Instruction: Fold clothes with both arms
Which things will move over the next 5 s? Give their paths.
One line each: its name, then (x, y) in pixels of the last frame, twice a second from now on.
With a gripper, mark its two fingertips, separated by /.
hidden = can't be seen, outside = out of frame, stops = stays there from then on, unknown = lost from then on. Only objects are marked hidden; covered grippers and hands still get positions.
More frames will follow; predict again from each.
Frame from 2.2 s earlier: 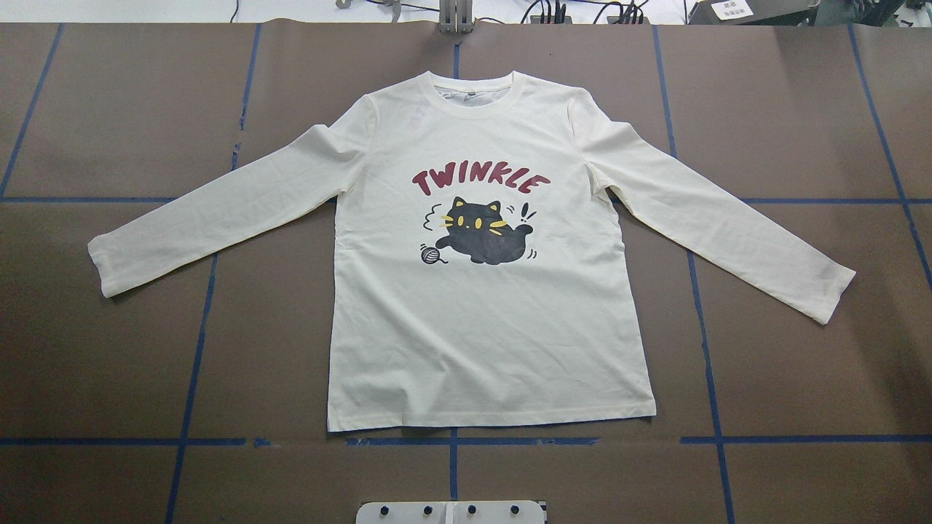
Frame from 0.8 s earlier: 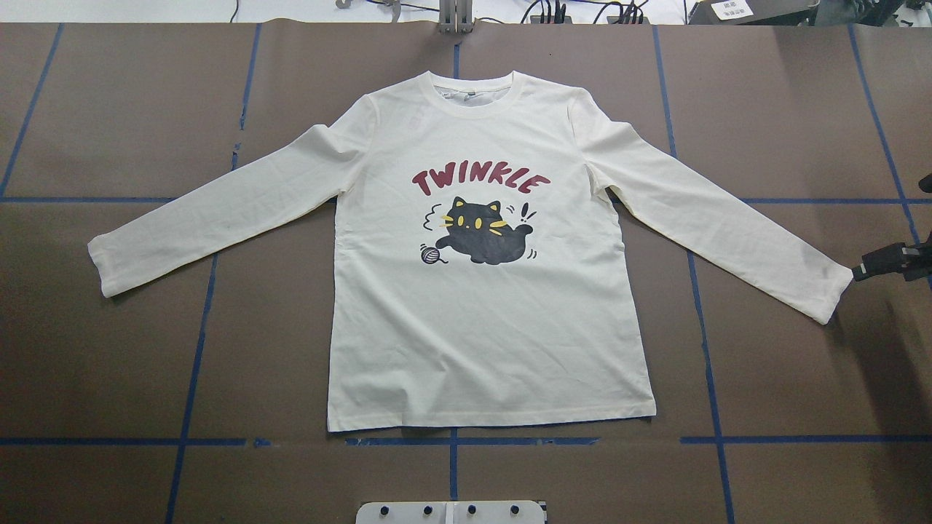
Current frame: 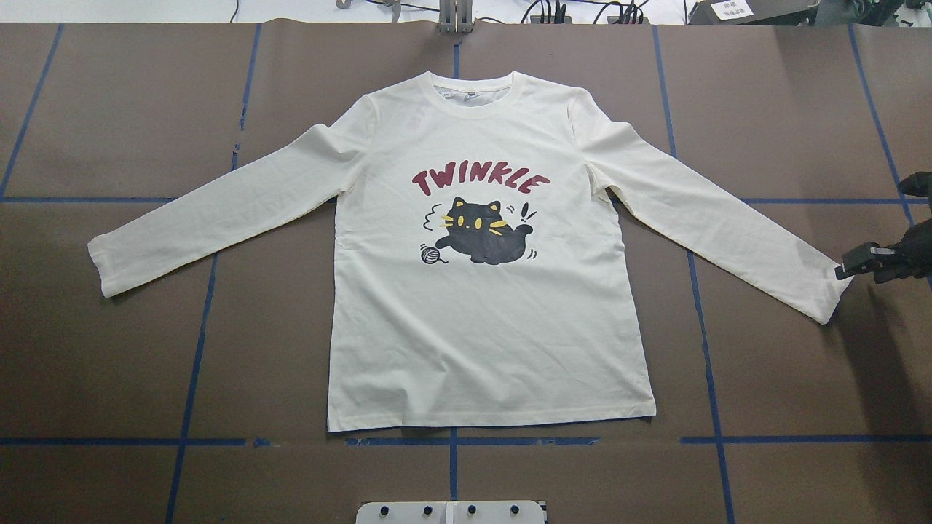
white long-sleeve shirt: (479, 250) (479, 250) (479, 250) (479, 249) (470, 248) (457, 251) stops
robot's left gripper: outside outside outside outside outside outside outside outside (13, 215)/(59, 214) (65, 244)/(111, 245) (74, 253)/(115, 255)
robot's right gripper: (840, 275)/(876, 278) (835, 277)/(868, 280) (845, 279)/(853, 280) (819, 256)/(819, 256) (637, 181)/(638, 181) (391, 166)/(391, 166) (317, 204)/(319, 205) (317, 171)/(358, 186) (512, 130)/(566, 158) (659, 140)/(712, 165) (678, 146)/(731, 169)

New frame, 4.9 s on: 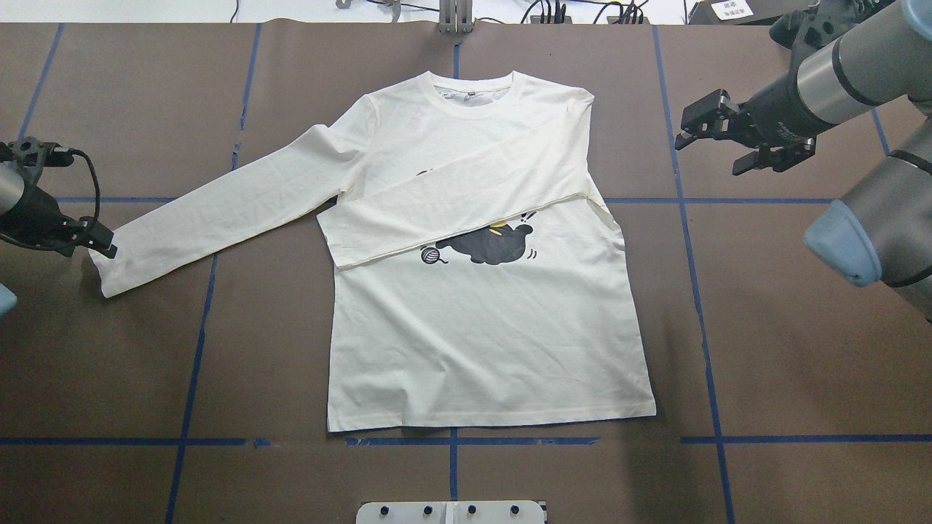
white long-sleeve shirt: (453, 253) (453, 253) (453, 253) (453, 253) (453, 253) (456, 252) (469, 252) (478, 254) stops
robot's left gripper: (73, 253)/(115, 255) (88, 253)/(111, 254) (88, 253)/(110, 254) (86, 250)/(107, 251) (99, 248)/(100, 248) (133, 213)/(134, 213) (274, 160)/(275, 160) (458, 148)/(459, 148) (559, 150)/(560, 150) (583, 162)/(584, 161) (612, 172)/(617, 171)
robot's right gripper: (678, 146)/(731, 169) (680, 146)/(733, 169) (680, 146)/(733, 169) (680, 145)/(733, 168) (683, 147)/(736, 170) (712, 132)/(766, 157) (816, 135)/(871, 152) (863, 160)/(921, 175) (875, 169)/outside (890, 171)/outside (893, 173)/outside

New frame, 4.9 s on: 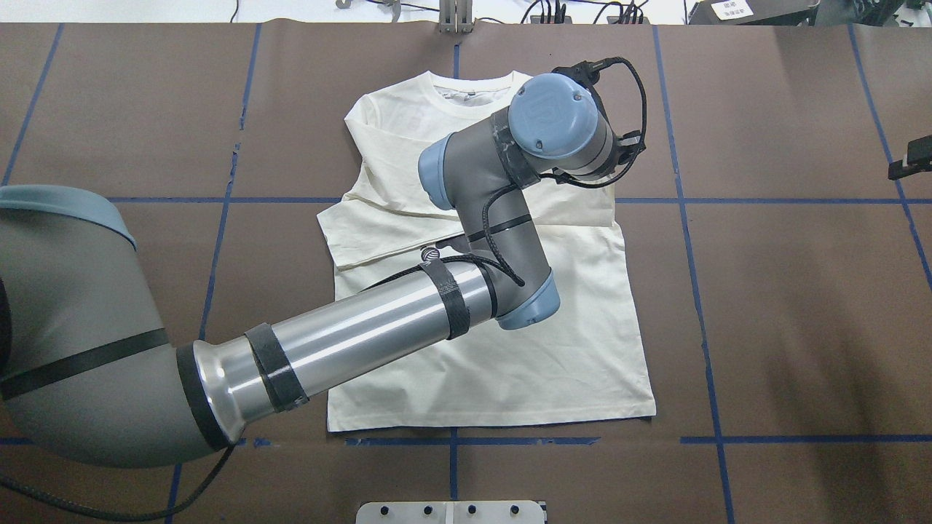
robot's left gripper: (608, 168)/(610, 167) (616, 174)/(661, 154) (552, 171)/(600, 149) (428, 175)/(477, 161) (387, 178)/(435, 165) (376, 182)/(423, 170) (375, 183)/(422, 171) (372, 185)/(419, 173) (370, 186)/(417, 174) (344, 231)/(391, 214) (337, 344)/(383, 328)
robot's right gripper: (893, 173)/outside (890, 168)/outside (828, 201)/(884, 220) (687, 279)/(737, 304) (631, 364)/(674, 390) (635, 394)/(679, 418) (640, 400)/(669, 416) (638, 402)/(667, 417) (644, 407)/(650, 410) (642, 416)/(643, 416) (651, 434)/(652, 434)

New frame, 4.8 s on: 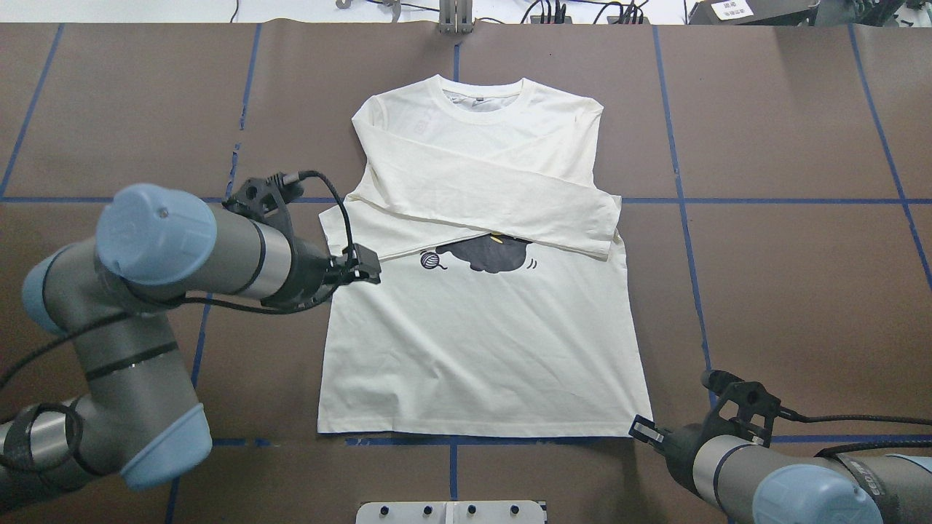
white long-sleeve shirt: (484, 265) (486, 272) (486, 273) (486, 273) (486, 274) (486, 274) (486, 274) (488, 287) (489, 280) (489, 270) (490, 230)
robot's left gripper: (333, 294)/(378, 276) (331, 374)/(378, 359) (302, 401)/(349, 381) (309, 438)/(347, 420) (316, 452)/(349, 438) (319, 451)/(343, 440) (330, 445)/(331, 445) (329, 459)/(330, 459) (341, 484)/(341, 483) (336, 343)/(337, 343) (338, 228)/(338, 228)
robot's right gripper: (645, 429)/(646, 430) (653, 437)/(654, 437) (650, 439)/(651, 439) (650, 442)/(651, 442) (648, 441)/(649, 442) (648, 441)/(648, 441) (648, 440)/(649, 441) (657, 449)/(658, 449) (677, 460)/(678, 460) (633, 349)/(633, 349) (620, 223)/(622, 224)

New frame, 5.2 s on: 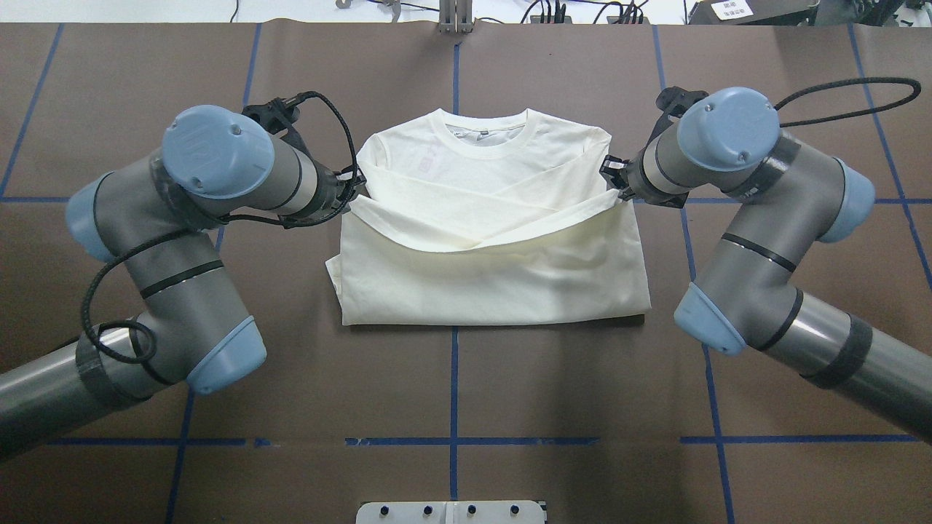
white long-sleeve shirt: (489, 224) (491, 213) (491, 208) (490, 205) (489, 204) (489, 204) (489, 204) (489, 204) (489, 204) (490, 204) (531, 250)
robot's left gripper: (345, 207)/(345, 207) (358, 177)/(358, 176) (357, 161)/(357, 161) (349, 160)/(349, 159) (336, 163)/(349, 158) (318, 169)/(347, 158) stops
robot's right gripper: (624, 194)/(625, 195) (629, 158)/(630, 158) (631, 151)/(632, 151) (629, 149)/(630, 150) (624, 151)/(625, 151) (605, 139)/(622, 145) (625, 210)/(650, 220) (631, 254)/(660, 269) (628, 264)/(651, 278) (635, 272)/(636, 273) (655, 358)/(656, 358)

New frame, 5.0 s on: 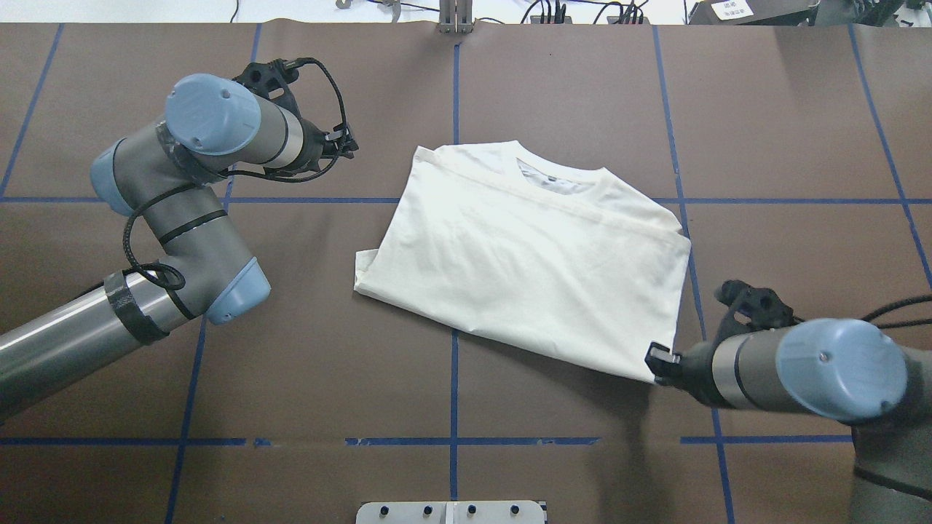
white long-sleeve shirt: (534, 253) (568, 335) (568, 338) (568, 338) (568, 338) (563, 334) (514, 299) (483, 265) (476, 253) stops
robot's left gripper: (320, 167)/(351, 155) (331, 199)/(363, 186) (373, 290)/(406, 272) (384, 320)/(413, 304) (387, 311)/(407, 300) (391, 293)/(392, 292) (368, 203)/(370, 202) (393, 120)/(395, 119) (376, 141)/(402, 125) (364, 151)/(391, 135) (364, 153)/(391, 137)
robot's right gripper: (657, 374)/(658, 375) (652, 488)/(656, 490) (653, 368)/(700, 402) (668, 327)/(721, 366) (670, 327)/(722, 365) (669, 327)/(721, 366) (666, 326)/(718, 365) (643, 319)/(694, 357) (570, 309)/(616, 346) (527, 330)/(572, 364) (534, 334)/(574, 363)

